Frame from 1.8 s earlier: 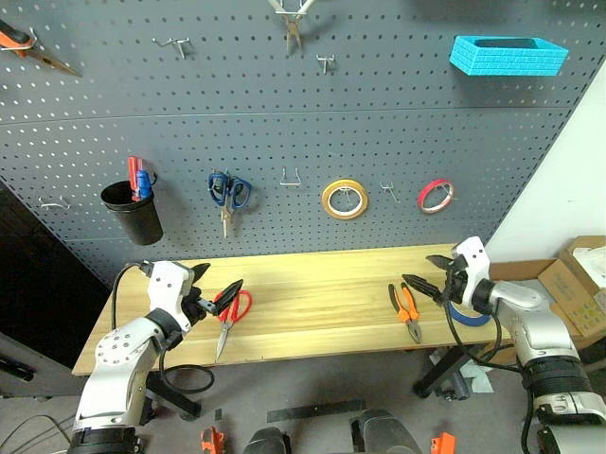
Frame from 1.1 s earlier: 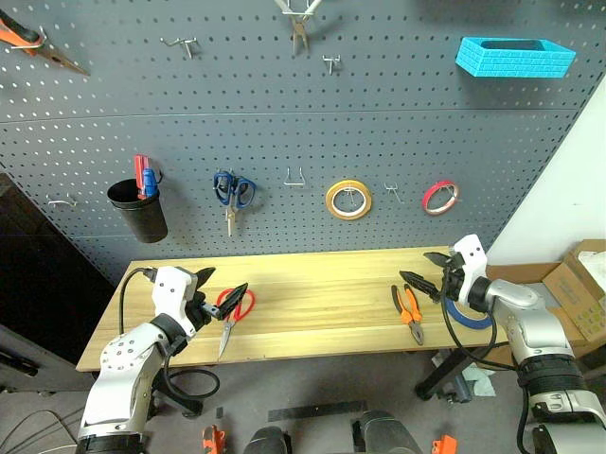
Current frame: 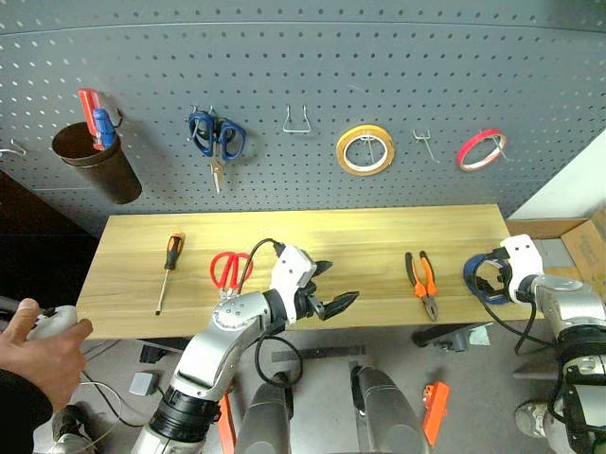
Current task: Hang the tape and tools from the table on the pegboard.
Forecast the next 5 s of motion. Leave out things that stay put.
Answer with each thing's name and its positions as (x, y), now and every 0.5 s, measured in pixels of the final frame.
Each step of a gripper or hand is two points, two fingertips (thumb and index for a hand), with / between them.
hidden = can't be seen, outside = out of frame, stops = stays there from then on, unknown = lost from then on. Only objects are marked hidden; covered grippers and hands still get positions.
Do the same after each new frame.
blue tape roll: (491, 278) (490, 277) (488, 278) (492, 253) (475, 215) (440, 180) (415, 166) (417, 160) (412, 158) (408, 157) (413, 158)
left gripper: (332, 263)/(359, 292) (353, 268)/(379, 303) (358, 274)/(385, 311) (336, 263)/(365, 297) (319, 251)/(350, 281) (312, 246)/(345, 274) (310, 243)/(343, 271) (303, 238)/(335, 264) (299, 252)/(328, 280) (299, 264)/(327, 294) (302, 268)/(330, 298)
right gripper: (489, 265)/(468, 282) (482, 270)/(460, 287) (479, 276)/(463, 287) (478, 254)/(468, 260) (458, 217)/(447, 221) (423, 184)/(413, 186) (401, 172)/(389, 175) (413, 177)/(384, 187) (418, 226)/(391, 239) (420, 267)/(397, 280) (416, 281)/(399, 284)
human hand: (29, 301)/(89, 323) (56, 299)/(107, 326) (39, 302)/(93, 332) outside outside outside outside outside outside outside outside

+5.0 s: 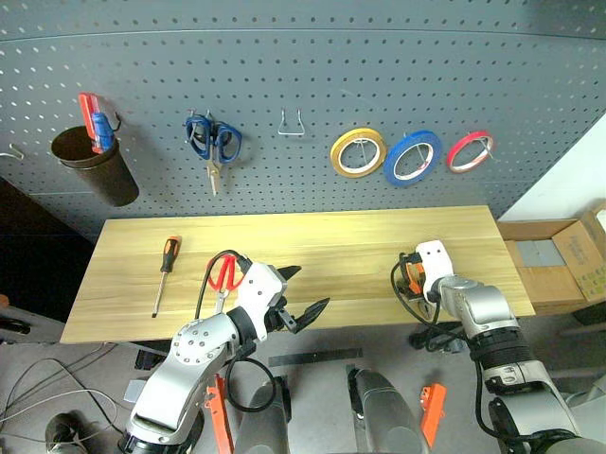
blue tape roll: (413, 158) (413, 159) (411, 166) (408, 179) (395, 187) (399, 181) (411, 169) (418, 164) stops
orange and black pliers: (418, 283) (418, 283) (378, 266) (310, 174) (269, 101) (253, 86) (278, 61) (277, 61) (288, 66) (297, 89) (303, 105)
red-handled scissors: (224, 282) (226, 281) (229, 288) (232, 298) (229, 305) (231, 299) (232, 289) (234, 283) stops
orange and black screwdriver: (167, 270) (168, 268) (170, 274) hidden (169, 293) (172, 285) (172, 274) (173, 266) stops
left gripper: (302, 268)/(330, 298) (302, 264)/(330, 295) (267, 229)/(301, 255) (239, 193)/(279, 213) (231, 187)/(274, 201) (227, 186)/(273, 198) (223, 195)/(271, 208) (222, 204)/(270, 217) (224, 205)/(273, 218) (224, 205)/(274, 218) (219, 205)/(269, 218)
right gripper: (416, 281)/(399, 284) (418, 282)/(404, 284) (379, 262)/(366, 273) (316, 171)/(297, 191) (280, 101)/(255, 121) (264, 85)/(239, 104) (286, 63)/(262, 75) (285, 72)/(263, 79) (292, 77)/(273, 83) (300, 100)/(281, 105) (315, 106)/(284, 111)

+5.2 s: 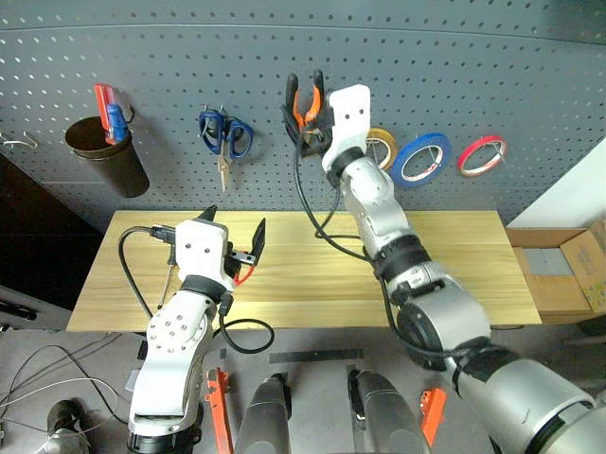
blue tape roll: (419, 160) (419, 158) (414, 158) (414, 158) (413, 160) (410, 166) (401, 192) (388, 193) (385, 191) (386, 187) (392, 178)
orange and black pliers: (305, 109) (299, 106) (295, 107) (299, 107) (298, 109) (299, 116) (302, 151) (287, 158) (284, 155) (283, 149) (288, 136)
red-handled scissors: (233, 279) (228, 277) (225, 278) (229, 278) (231, 271) (238, 255) (204, 184) (219, 191) (220, 192) (217, 186) (210, 175)
orange and black screwdriver: (171, 262) (169, 263) (166, 264) (168, 262) (169, 264) (171, 268) hidden (168, 300) (168, 297) (168, 292) (169, 282)
left gripper: (216, 205)/(265, 218) (182, 243)/(231, 254) (196, 267)/(240, 280) (202, 275)/(231, 284) (222, 273)/(233, 277) (233, 264)/(242, 266) (202, 197)/(214, 199) (216, 205)/(226, 207) (194, 221)/(215, 225) (152, 241)/(192, 248) (120, 257)/(174, 266)
right gripper: (323, 102)/(283, 108) (342, 204)/(306, 239) (309, 255)/(288, 295) (311, 253)/(289, 293) (314, 248)/(293, 286) (324, 233)/(304, 269) (317, 206)/(296, 244) (315, 199)/(294, 238) (314, 211)/(293, 249) (312, 232)/(293, 270) (311, 250)/(292, 288)

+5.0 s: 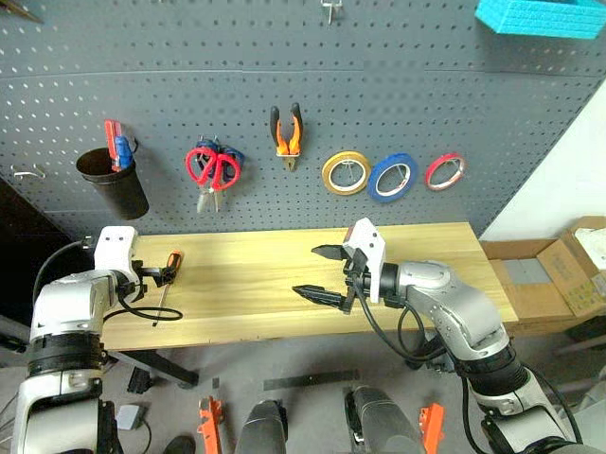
blue tape roll: (392, 178) (406, 161) (416, 149) (420, 141) (423, 133) (425, 129) (429, 128) (431, 127) (429, 124) (429, 130) (434, 148)
orange and black pliers: (288, 136) (291, 111) (292, 93) (291, 82) (289, 72) (288, 65) (290, 62) (290, 60) (286, 56) (291, 63) (314, 84)
red-handled scissors: (210, 175) (204, 155) (206, 139) (199, 131) (185, 124) (187, 121) (193, 116) (192, 114) (182, 113) (193, 115) (222, 124)
orange and black screwdriver: (169, 282) (164, 268) (159, 257) (156, 253) (152, 249) (151, 246) (151, 245) (151, 244) (151, 243) (160, 242) (178, 238)
left gripper: (120, 257)/(174, 266) (115, 245)/(168, 253) (117, 234)/(154, 241) (124, 238)/(169, 243) (121, 230)/(164, 235) (124, 225)/(167, 229) (120, 240)/(162, 247) (124, 236)/(167, 242) (139, 234)/(159, 238) (154, 235)/(166, 236) (171, 236)/(186, 234)
right gripper: (311, 250)/(292, 288) (312, 245)/(289, 279) (314, 242)/(288, 273) (314, 242)/(288, 272) (312, 243)/(285, 274) (315, 240)/(286, 270) (313, 232)/(283, 260) (314, 226)/(284, 253) (313, 226)/(283, 253) (309, 220)/(281, 250) (302, 206)/(278, 240)

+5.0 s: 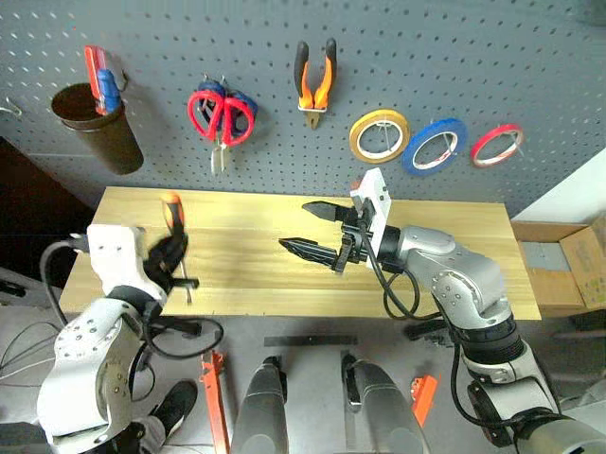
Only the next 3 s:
blue tape roll: (434, 148) (407, 183) (401, 191) (399, 193) (392, 192) (386, 195) (378, 200)
orange and black pliers: (314, 84) (307, 135) (301, 149) (299, 153) (292, 154) (289, 159) (286, 166)
red-handled scissors: (222, 124) (235, 167) (233, 179) (231, 182) (220, 184) (222, 190) (225, 197)
orange and black screwdriver: (178, 238) (106, 107) (69, 66) (95, 114) (120, 161) (129, 176) (134, 185)
left gripper: (171, 236)/(186, 234) (93, 97)/(116, 96) (54, 58)/(75, 55) (86, 106)/(100, 104) (98, 131)/(123, 125) (133, 170)/(171, 166) (201, 228)/(239, 232)
right gripper: (302, 206)/(278, 240) (288, 174)/(261, 219) (286, 121)/(246, 156) (287, 123)/(249, 157) (290, 124)/(252, 158) (317, 154)/(283, 183) (361, 205)/(334, 226)

